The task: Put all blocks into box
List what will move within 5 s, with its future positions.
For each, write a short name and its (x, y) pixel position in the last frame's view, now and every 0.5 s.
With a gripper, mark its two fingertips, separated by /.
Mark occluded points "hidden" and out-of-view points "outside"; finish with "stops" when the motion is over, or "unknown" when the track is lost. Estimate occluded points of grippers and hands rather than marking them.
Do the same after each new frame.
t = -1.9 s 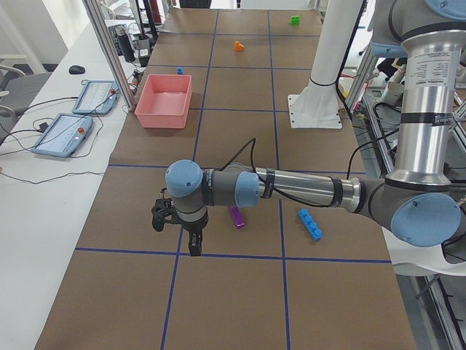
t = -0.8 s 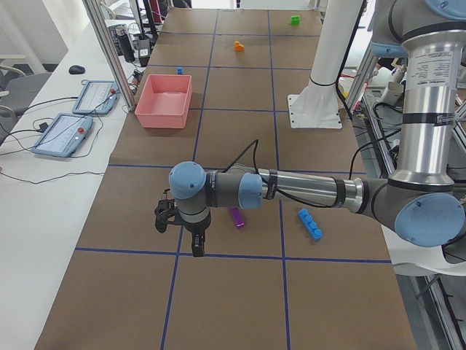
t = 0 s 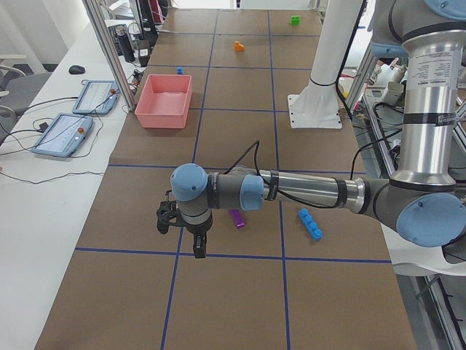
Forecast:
purple block: (237, 216) (237, 216) (237, 216) (237, 216) (237, 216) (237, 216) (230, 201) (216, 167) (201, 134) (190, 108) (182, 98)
robot's left gripper: (203, 253)/(204, 226) (205, 244)/(209, 219) (205, 221)/(214, 199) (216, 211)/(231, 197) (223, 215)/(240, 204) (228, 218)/(244, 208) (229, 206)/(235, 202) (208, 165)/(213, 161) (190, 125)/(194, 121) (181, 103)/(183, 99) (178, 102)/(180, 98)
robot's right gripper: (240, 10)/(239, 4) (240, 10)/(239, 4) (240, 11)/(239, 5) (240, 15)/(237, 12) (240, 20)/(236, 16) (240, 22)/(237, 18) (241, 26)/(237, 23) (239, 35)/(236, 31) (239, 44)/(236, 39) (240, 49)/(236, 44) (241, 52)/(238, 47)

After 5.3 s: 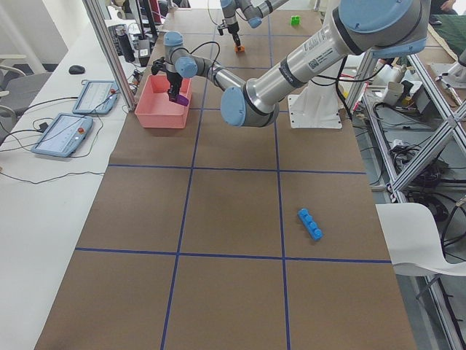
purple block: (180, 99) (174, 103) (169, 108) (163, 112) stops
orange block: (240, 47) (223, 51) (206, 56) (189, 60) (180, 86) (174, 106) (173, 107) stops
robot's left gripper: (175, 102)/(178, 98) (169, 102)/(175, 93) (166, 99)/(172, 87) (175, 124)/(182, 110) (205, 159)/(213, 143) (241, 199)/(250, 182) (267, 220)/(280, 205) (281, 221)/(297, 209) (297, 220)/(312, 210) (302, 222)/(316, 213) (304, 223)/(314, 216)
robot's right gripper: (241, 52)/(240, 50) (237, 53)/(236, 51) (211, 59)/(210, 57) (175, 65)/(177, 62) (166, 82)/(170, 80) (166, 89)/(173, 83) (165, 76)/(173, 70) (175, 62)/(181, 58) (181, 54)/(186, 50) (204, 40)/(207, 37) (227, 30)/(228, 25)

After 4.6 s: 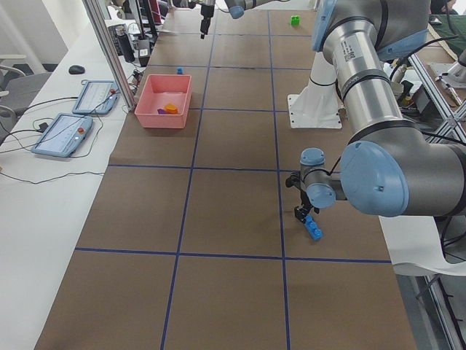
long blue block: (310, 224) (311, 224) (312, 224) (301, 212) (278, 188) (254, 162) (226, 130) (197, 99) (182, 92) (172, 92) (161, 92)
green block: (295, 20) (295, 20) (295, 20) (295, 20) (295, 20) (295, 20) (295, 21) (295, 21) (292, 21) (288, 22) (284, 22)
robot's left gripper: (302, 223)/(316, 213) (304, 224)/(314, 217) (305, 226)/(314, 220) (306, 223)/(311, 219) (291, 201)/(296, 196) (250, 165)/(254, 159) (217, 127)/(220, 122) (191, 98)/(192, 92) (175, 92)/(177, 87) (167, 93)/(168, 88) (158, 95)/(159, 90)
robot's right gripper: (209, 38)/(212, 34) (229, 29)/(230, 24) (241, 25)/(241, 20) (252, 24)/(252, 18) (268, 22)/(267, 16) (281, 22)/(279, 16) (291, 24)/(289, 18) (297, 24)/(295, 18) (296, 25)/(295, 20) (294, 26)/(293, 24) (286, 27)/(286, 25)

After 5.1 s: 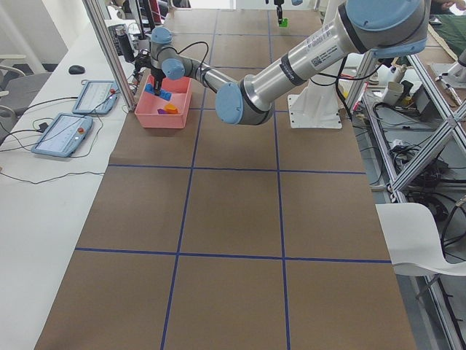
long blue block: (158, 92) (172, 103) (176, 106) (179, 108) stops
green block: (282, 22) (244, 24) (206, 34) (177, 47) (176, 70) (175, 93) (175, 100) stops
small blue block: hidden hidden hidden hidden hidden (180, 71) (180, 71) (180, 71) (180, 71) (175, 67) (170, 63)
robot's left gripper: (158, 96)/(159, 91) (158, 98)/(161, 86) (159, 100)/(163, 87) (167, 128)/(173, 112) (179, 153)/(186, 137) (187, 163)/(194, 146) (195, 168)/(202, 151) (202, 171)/(210, 154) (205, 171)/(212, 154) (212, 181)/(221, 164) (224, 204)/(234, 183)
robot's right gripper: (279, 27)/(279, 26) (234, 28)/(235, 27) (190, 31)/(192, 30) (168, 56)/(171, 54) (163, 84)/(166, 80) (158, 70)/(165, 64) (170, 70)/(175, 63) (179, 76)/(182, 68) (183, 78)/(185, 72) (180, 73)/(181, 70) (174, 65)/(175, 62)

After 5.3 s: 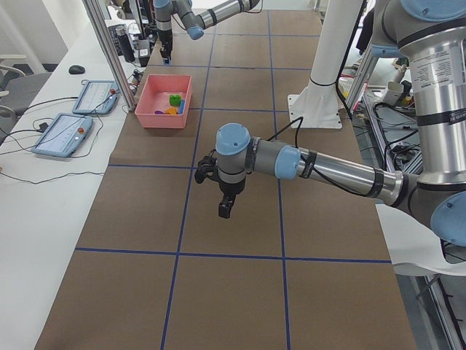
small blue block: (167, 61) (170, 73) (173, 86) (174, 92) stops
robot's left gripper: (226, 218)/(236, 196) (226, 237)/(237, 213) (229, 243)/(238, 218) (223, 251)/(230, 225) (211, 252)/(218, 226) (206, 251)/(214, 225) (205, 250)/(211, 224) (205, 253)/(211, 227) (202, 254)/(208, 228) stops
robot's right gripper: (169, 64)/(171, 61) (172, 80)/(174, 77) (171, 81)/(176, 77) (180, 54)/(186, 48) (203, 29)/(205, 24) (228, 18)/(229, 13) (236, 12)/(236, 7) stops

